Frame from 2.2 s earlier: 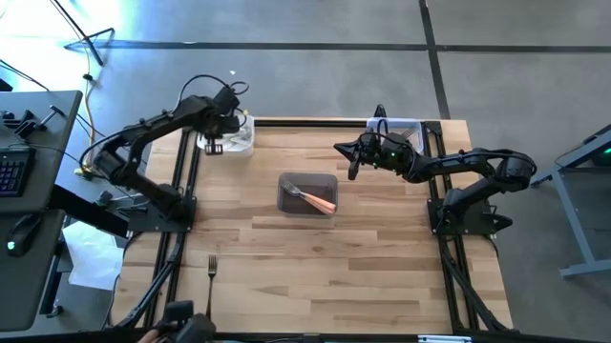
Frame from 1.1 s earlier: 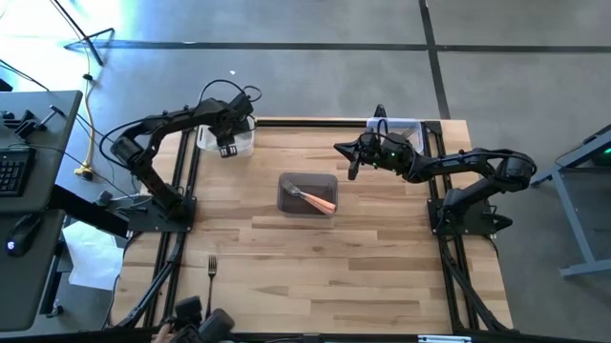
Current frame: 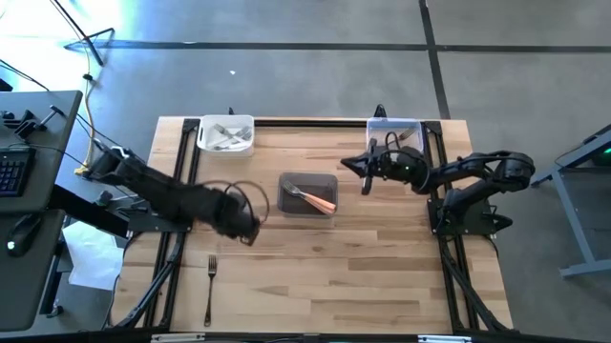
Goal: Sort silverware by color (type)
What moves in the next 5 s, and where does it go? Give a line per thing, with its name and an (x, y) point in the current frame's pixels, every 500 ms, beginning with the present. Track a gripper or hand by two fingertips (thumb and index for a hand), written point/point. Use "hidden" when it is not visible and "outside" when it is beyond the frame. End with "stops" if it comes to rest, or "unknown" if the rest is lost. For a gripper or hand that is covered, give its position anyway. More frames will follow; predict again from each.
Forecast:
black metal fork: (210, 290) (210, 290) (210, 290) (210, 289) (210, 289) (210, 288) (234, 270) (273, 241) (309, 227) (331, 235) (339, 234)
gray plastic container: (307, 194) (307, 194) (307, 194) (307, 194) (307, 194) (307, 194) (308, 194) (308, 193) (315, 180) stops
orange-handled fork: (309, 196) (309, 196) (309, 196) (309, 196) (309, 196) (309, 196) (310, 196) (310, 195) (317, 182) stops
orange-handled fork: (307, 198) (307, 198) (307, 198) (307, 198) (307, 198) (307, 198) (308, 198) (308, 198) (314, 184) stops
robot's left gripper: (234, 228)/(235, 228) (218, 278)/(227, 279) (206, 290)/(216, 291) (205, 294)/(214, 295) (200, 290)/(209, 291) (202, 288)/(210, 290) (219, 282)/(219, 282) (265, 245)/(265, 245) (305, 228)/(305, 228) (331, 236)/(331, 236) (336, 232)/(336, 236)
robot's right gripper: (341, 160)/(341, 160) (336, 182)/(336, 182) (336, 182)/(336, 182) (336, 182)/(336, 182) (336, 182)/(336, 182) (336, 182)/(336, 182) (336, 182)/(336, 182) (343, 177)/(343, 177) (357, 177)/(357, 177) (364, 185)/(364, 185) (371, 189)/(371, 189)

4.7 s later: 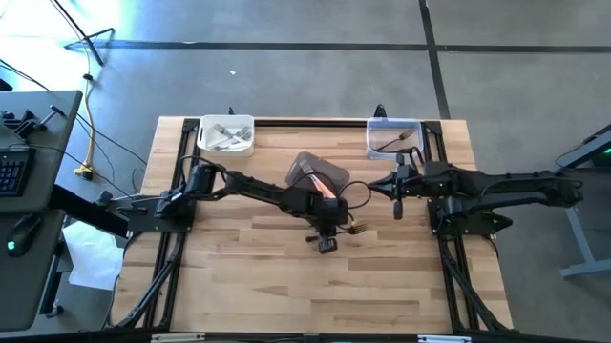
black metal fork: (336, 233) (341, 234) (341, 234) (341, 234) (341, 234) (344, 224) (361, 182) (378, 139) (385, 136) stops
hand on the right: outside outside outside outside outside outside outside (425, 341)/(432, 332) (429, 329)/(427, 316) (431, 322)/(424, 308) outside
robot's left gripper: (334, 234)/(334, 235) (337, 229)/(338, 236) (314, 228)/(314, 228) (291, 212)/(291, 212) (284, 210)/(284, 210) (282, 210)/(282, 210) (282, 211)/(282, 211) (281, 214)/(281, 214) (281, 217)/(281, 217) (281, 216)/(281, 216) (283, 186)/(283, 186)
robot's right gripper: (367, 186)/(367, 186) (373, 193)/(373, 193) (364, 202)/(364, 202) (350, 237)/(350, 230) (344, 236)/(345, 229) (348, 236)/(348, 236) (366, 204)/(366, 204) (385, 138)/(385, 138) (396, 129)/(396, 129) (393, 134)/(393, 133) (386, 126)/(386, 120)

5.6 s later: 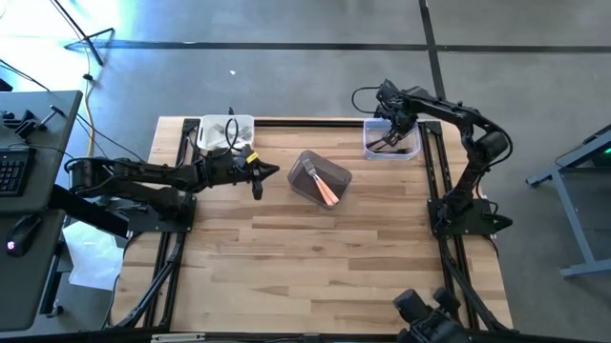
black metal fork: (390, 136) (386, 138) (383, 139) (381, 138) (380, 135) (379, 133) (377, 131) (374, 126) (378, 125) (373, 128) (367, 130)
clear plastic container: (391, 139) (388, 140) (385, 141) (383, 141) (382, 139) (380, 138) (377, 137) (374, 136) (370, 137) stops
black metal fork: (391, 141) (388, 142) (385, 143) (384, 143) (382, 141) (379, 140) (376, 140) (373, 139) stops
black metal fork: (390, 152) (387, 153) (384, 153) (382, 153) (379, 151) (376, 151) (373, 150) (371, 149) stops
hand on the right: outside outside (429, 326)/(435, 313) (420, 316)/(422, 303) (422, 318)/(418, 306) (425, 322)/(419, 309) (429, 324)/(423, 312) (431, 324)/(430, 312) (435, 328)/(437, 316) (427, 324)/(424, 313) (420, 317)/(412, 306)
robot's right gripper: (403, 130)/(403, 129) (394, 135)/(394, 135) (389, 138)/(390, 131) (384, 140)/(384, 133) (385, 137)/(385, 136) (383, 135)/(383, 135) (383, 138)/(383, 138) (375, 129)/(375, 129) (386, 130)/(386, 130) (376, 129)/(376, 129) (368, 131)/(368, 131)

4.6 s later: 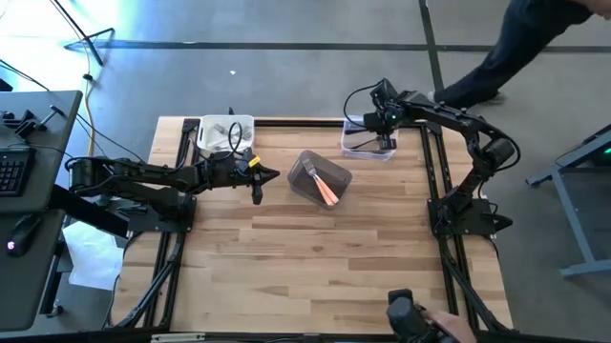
black metal fork: (371, 129) (366, 131) (372, 131) (375, 130) (377, 129) (380, 132) (380, 137) (380, 138) (383, 138) (388, 138) (390, 138)
clear plastic container: (369, 137) (368, 137) (374, 136) (377, 136) (377, 136) (377, 136) (378, 137) (378, 137) (381, 137) (387, 136) (389, 136)
black metal fork: (371, 141) (370, 141) (375, 140) (378, 140) (378, 140) (378, 140) (379, 141) (379, 141) (382, 140) (387, 139) (389, 139)
black metal fork: (368, 151) (368, 151) (372, 149) (375, 149) (375, 149) (375, 149) (377, 149) (377, 150) (380, 149) (386, 149) (389, 149)
hand on the right: (425, 322)/(421, 312) (418, 316)/(410, 305) (420, 315)/(415, 303) (420, 316)/(416, 304) (424, 318)/(422, 305) (426, 319)/(424, 308) (422, 319)/(421, 308) (438, 333)/(443, 325) outside outside outside
robot's left gripper: (280, 173)/(280, 173) (280, 173)/(280, 173) (280, 173)/(280, 173) (280, 174)/(280, 174) (280, 174)/(280, 174) (280, 174)/(280, 174) (281, 177)/(281, 177) (280, 175)/(280, 175) (280, 175)/(280, 175) (280, 173)/(280, 173) (278, 158)/(278, 158)
robot's right gripper: (375, 130)/(375, 130) (367, 132)/(367, 132) (372, 131)/(372, 131) (376, 130)/(376, 130) (378, 128)/(378, 128) (383, 131)/(383, 131) (380, 136)/(379, 136) (380, 136)/(380, 130) (402, 132)/(402, 131) (411, 122)/(411, 122) (362, 126)/(362, 126)

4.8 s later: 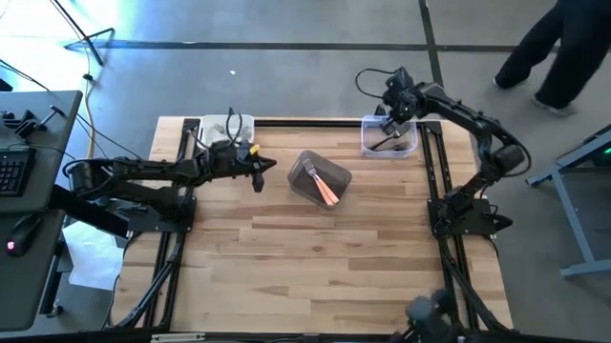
gray plastic container: (320, 179) (320, 179) (320, 179) (316, 191) (315, 195) (315, 195) (315, 195) stops
orange-handled fork: (322, 180) (322, 180) (322, 180) (318, 192) (317, 196) (317, 196) (317, 196) (315, 197) stops
orange-handled fork: (319, 182) (319, 182) (319, 182) (315, 195) (314, 199) (314, 199) (314, 199) (313, 199) stops
robot's left gripper: (277, 163)/(277, 163) (280, 158)/(280, 158) (280, 162)/(280, 162) (280, 161)/(280, 161) (281, 164)/(281, 164) (283, 178)/(283, 178) (273, 199)/(273, 199) (275, 194)/(275, 194) (269, 190)/(269, 190) (267, 208)/(267, 208) (269, 200)/(269, 200)
robot's right gripper: (397, 117)/(397, 117) (336, 129)/(336, 129) (315, 143)/(315, 143) (303, 164)/(303, 164) (300, 160)/(300, 160) (350, 181)/(350, 181) (352, 187)/(352, 187) (341, 180)/(341, 180) (339, 170)/(339, 170) (346, 207)/(346, 207) (340, 218)/(340, 218)

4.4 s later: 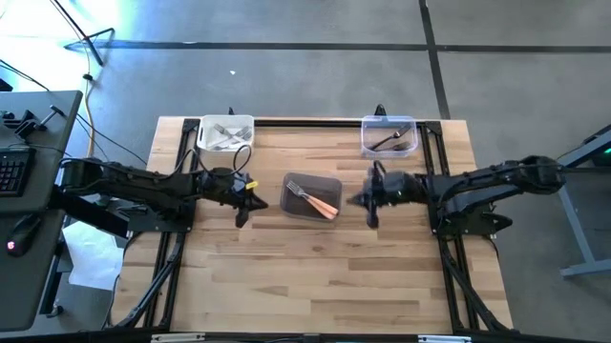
robot's left gripper: (269, 205)/(269, 205) (269, 201)/(269, 201) (269, 195)/(269, 195) (270, 180)/(270, 180) (270, 170)/(270, 170) (258, 170)/(258, 170) (246, 164)/(246, 164) (236, 161)/(236, 161) stops
robot's right gripper: (346, 197)/(346, 197) (341, 221)/(341, 221) (338, 209)/(338, 209) (351, 200)/(351, 200) (370, 185)/(370, 185) (378, 171)/(378, 171) (386, 167)/(386, 167) (389, 163)/(389, 163) stops

